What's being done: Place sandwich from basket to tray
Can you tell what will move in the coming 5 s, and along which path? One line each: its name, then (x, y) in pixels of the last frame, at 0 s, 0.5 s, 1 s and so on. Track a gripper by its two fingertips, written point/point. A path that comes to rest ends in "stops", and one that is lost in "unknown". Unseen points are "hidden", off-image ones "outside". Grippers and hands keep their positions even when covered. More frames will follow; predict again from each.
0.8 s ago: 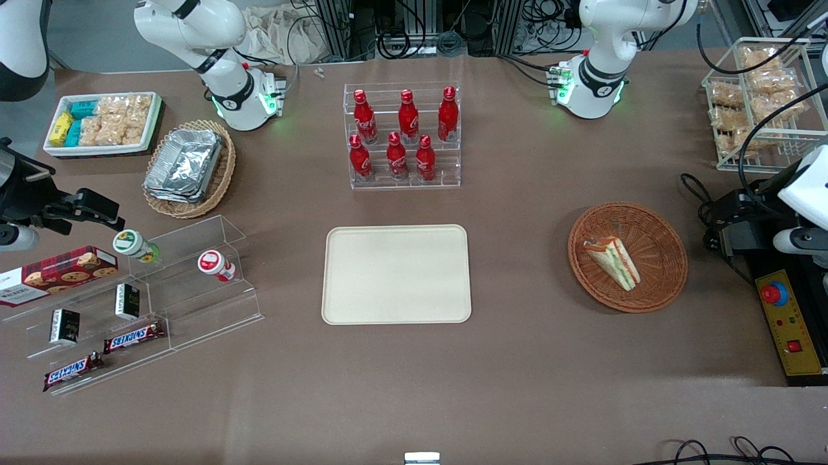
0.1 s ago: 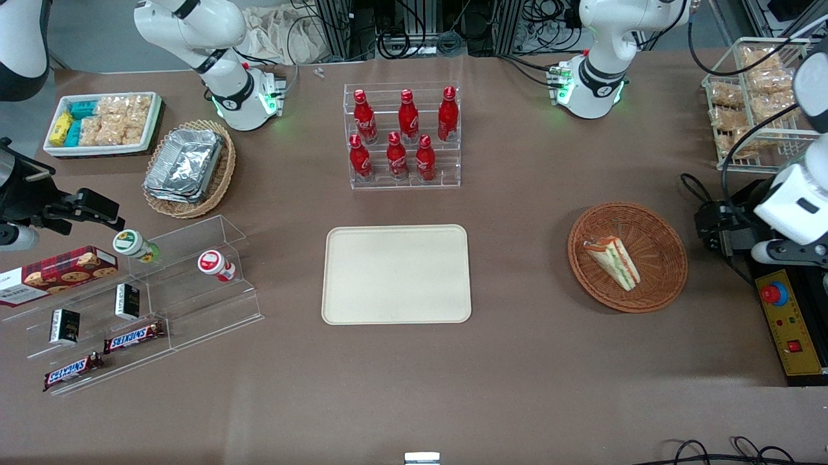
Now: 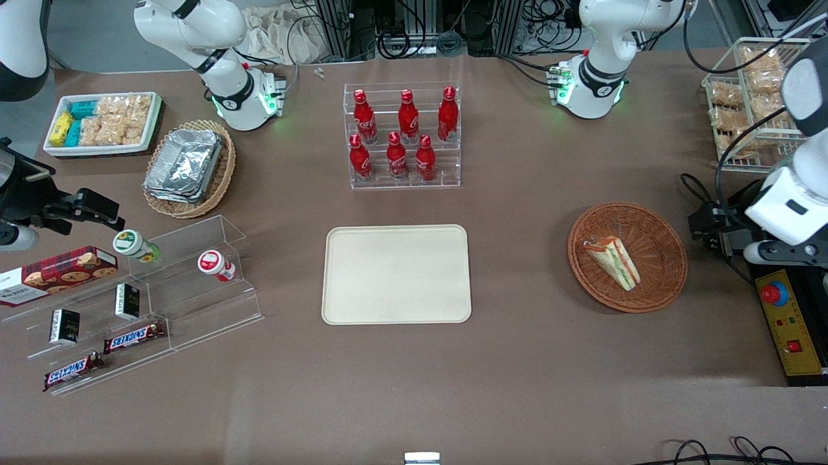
wrapped triangular sandwich: (615, 262) (615, 262) (615, 262) (615, 262) (615, 262) (623, 257) (631, 251) (637, 245) (599, 249) (536, 260) (485, 270)
gripper: (694, 236)/(747, 237) (629, 244)/(672, 239) (595, 256)/(631, 246) (598, 259)/(630, 246) (594, 265)/(623, 250) (604, 264)/(618, 257) (627, 252)/(636, 247) (634, 244)/(640, 241) (599, 244)/(605, 241) (526, 248)/(533, 247) (479, 254)/(485, 254)

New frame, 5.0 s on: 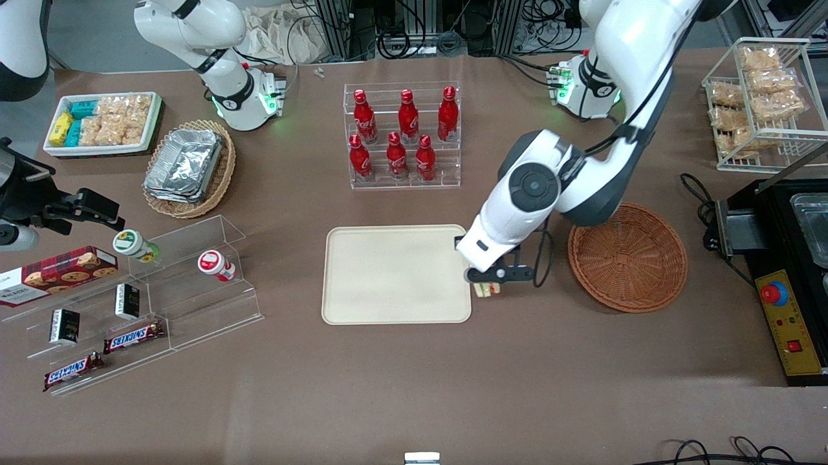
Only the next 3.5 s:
wrapped triangular sandwich: (481, 271) (456, 273) (449, 270) stops
gripper: (475, 256)/(481, 256) (450, 264)/(455, 264) (442, 264)/(447, 264) (435, 262)/(461, 263) (500, 255)/(541, 255) (598, 250)/(643, 244) (641, 247)/(688, 236) (662, 251)/(710, 242)

